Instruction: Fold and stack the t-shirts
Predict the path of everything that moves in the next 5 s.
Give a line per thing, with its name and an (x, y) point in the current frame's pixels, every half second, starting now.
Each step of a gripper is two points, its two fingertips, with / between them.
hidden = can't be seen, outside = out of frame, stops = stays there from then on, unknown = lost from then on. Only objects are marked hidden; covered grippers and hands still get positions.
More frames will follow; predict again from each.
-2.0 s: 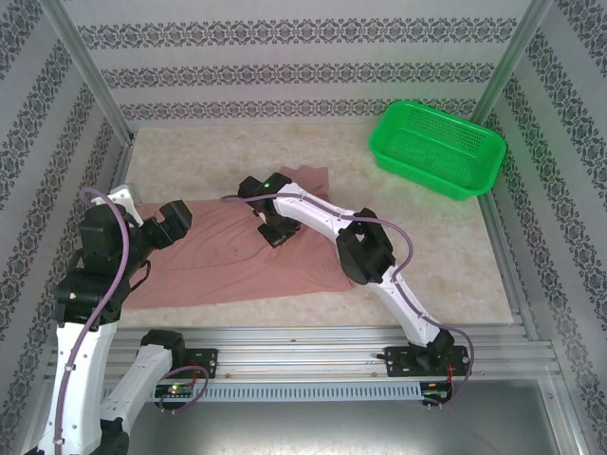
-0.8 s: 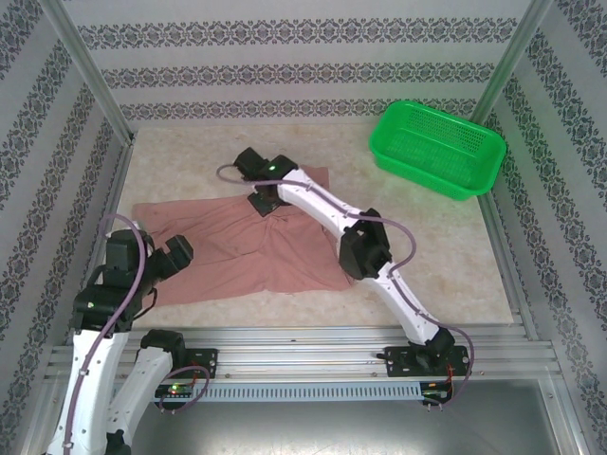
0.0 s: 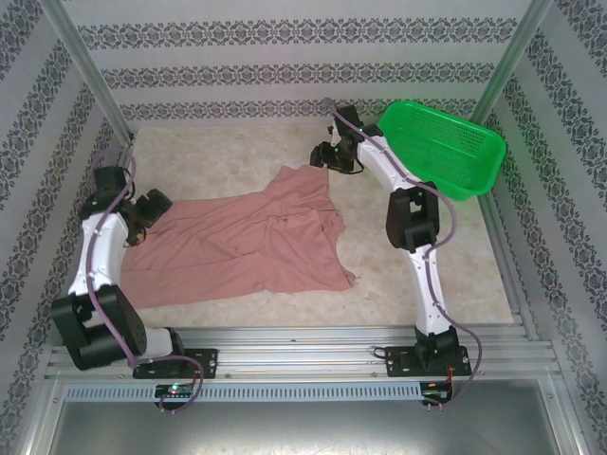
robot's left gripper: (142, 230)/(165, 207) (122, 211)/(142, 189) (115, 206)/(132, 184) (124, 207)/(136, 191) (129, 206)/(136, 194) (133, 206)/(138, 199) (137, 205)/(138, 205) (131, 186)/(131, 185) (122, 184)/(122, 183) (123, 194)/(123, 194) (115, 220)/(115, 219)
robot's right gripper: (315, 164)/(331, 168) (316, 169)/(330, 172) (322, 172)/(323, 172) (320, 174)/(321, 174) (316, 177)/(316, 177) (318, 178)/(318, 178) (320, 178)/(320, 178) (326, 154)/(326, 154) (325, 152)/(325, 152) (326, 167)/(327, 167) (329, 204)/(329, 204)

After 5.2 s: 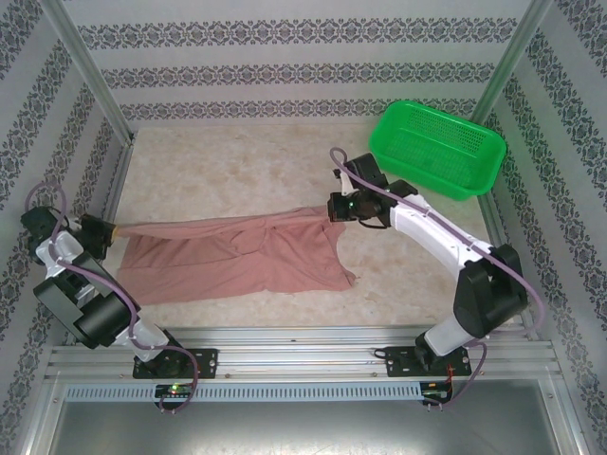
robot's left gripper: (114, 229)/(114, 228) (105, 228)/(105, 227) (100, 248)/(100, 247) (119, 273)/(119, 273) (109, 253)/(109, 252) (103, 215)/(103, 215) (109, 217)/(109, 217) (113, 259)/(113, 258) (115, 260)/(120, 243) (189, 216)/(206, 203) (193, 186)/(218, 176)
robot's right gripper: (331, 210)/(331, 210) (332, 217)/(333, 217) (335, 234)/(335, 234) (333, 258)/(334, 258) (332, 261)/(333, 261) (334, 253)/(335, 253) (335, 256)/(335, 256) (336, 263)/(336, 263) (327, 262)/(345, 261) (297, 236)/(311, 236) (297, 243)/(308, 241)

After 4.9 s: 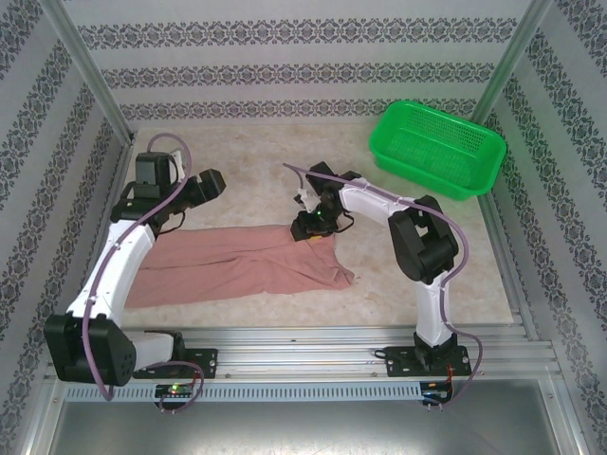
pink t-shirt: (234, 263) (234, 263) (234, 263) (234, 264) (234, 264) (235, 262) (242, 246) (255, 250) (256, 252) (250, 246) (236, 231)
robot's left gripper: (197, 192)/(221, 181) (181, 194)/(208, 184) (176, 225)/(204, 213) (180, 235)/(207, 222) (189, 243)/(215, 231) (183, 252)/(210, 243) (186, 264)/(211, 251) (180, 232)/(209, 217) (184, 231)/(213, 219) (162, 202)/(191, 186) (148, 215)/(179, 197)
robot's right gripper: (296, 240)/(308, 238) (301, 245)/(305, 244) (289, 251)/(290, 251) (278, 287)/(279, 285) (281, 275)/(296, 271) (311, 261)/(322, 262) (309, 199)/(322, 202) (321, 212)/(345, 220) (311, 215)/(331, 225) (295, 181)/(310, 195) (265, 132)/(270, 158)

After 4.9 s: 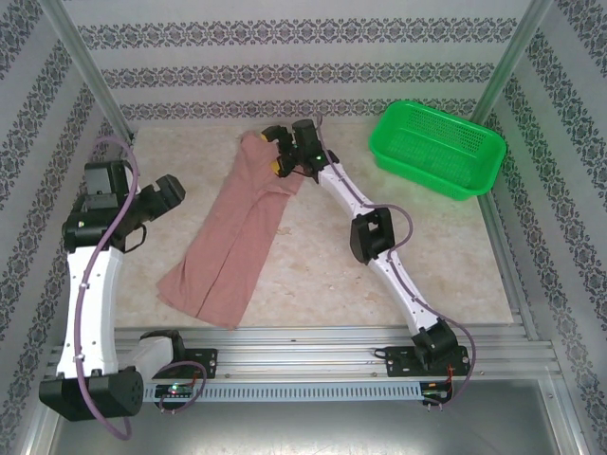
pink t-shirt: (236, 232) (236, 228) (236, 228) (236, 228) (245, 226) (257, 223) stops
robot's left gripper: (146, 208)/(176, 190) (178, 214)/(208, 202) (213, 243)/(241, 241) (202, 291)/(226, 284) (235, 303)/(257, 294) (267, 294)/(291, 283) (206, 314)/(228, 296) (201, 316)/(221, 299) (207, 317)/(222, 306) (221, 304)/(226, 300) (226, 293)/(227, 293)
robot's right gripper: (264, 138)/(273, 164) (262, 110)/(272, 136) (308, 192)/(333, 210) (320, 238)/(345, 254) (316, 253)/(342, 268) (327, 265)/(354, 281) (291, 288)/(315, 296) (284, 298)/(304, 303) (287, 300)/(301, 303) (281, 298)/(282, 298) (294, 306)/(295, 306)

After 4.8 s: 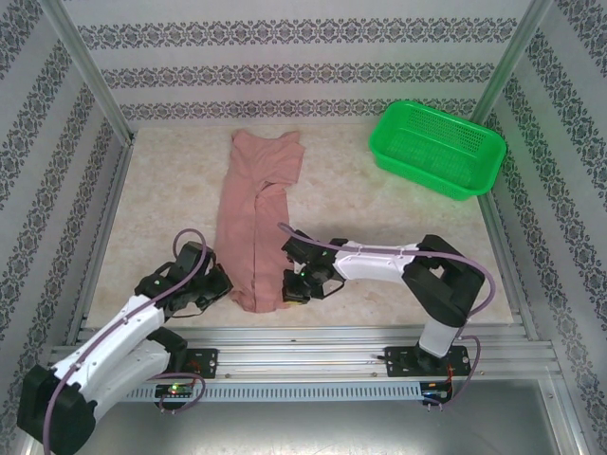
pink t-shirt: (258, 221) (262, 226) (262, 226) (262, 226) (262, 227) (262, 222) (262, 210) (262, 199) (263, 193) stops
robot's left gripper: (229, 286)/(230, 286) (227, 306)/(227, 305) (214, 318)/(227, 308) (204, 316)/(221, 303) (215, 308)/(227, 300) (223, 297)/(224, 296) (225, 282)/(225, 282) (223, 232)/(224, 232) (229, 200)/(230, 200) (225, 181)/(234, 168) (213, 218)/(224, 204)
robot's right gripper: (286, 302)/(287, 302) (299, 309)/(299, 309) (299, 309)/(299, 309) (299, 310)/(300, 310) (300, 310)/(300, 310) (300, 310)/(300, 311) (293, 284)/(294, 285) (288, 232)/(289, 232) (291, 201)/(292, 202) (287, 166)/(296, 177) (285, 197)/(299, 208)

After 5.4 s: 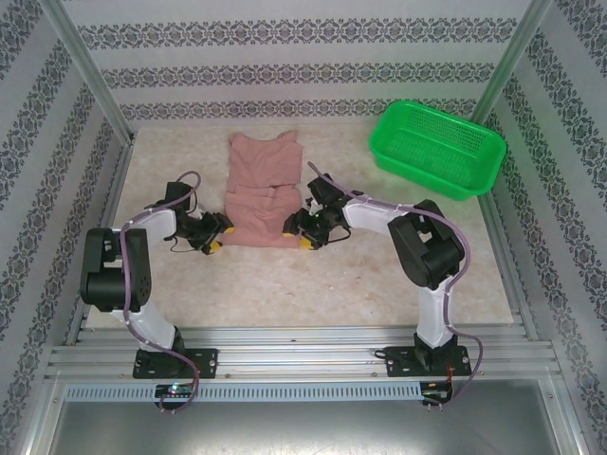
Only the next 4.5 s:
pink t-shirt: (263, 191) (265, 195) (266, 202) (264, 214) (263, 223) (262, 220) (263, 213) (264, 206) stops
robot's left gripper: (222, 244)/(233, 231) (233, 238)/(234, 237) (222, 269)/(222, 269) (217, 285)/(218, 284) (219, 250)/(220, 250) (221, 211)/(221, 211) (226, 189)/(227, 189) (212, 134)/(222, 116) (217, 159)/(223, 153) (239, 178)/(242, 176)
robot's right gripper: (285, 235)/(299, 244) (290, 238)/(291, 239) (296, 264)/(296, 265) (297, 285)/(297, 285) (293, 242)/(294, 242) (292, 218)/(292, 219) (292, 198)/(292, 198) (313, 130)/(323, 143) (296, 169)/(299, 171) (279, 196)/(280, 197)

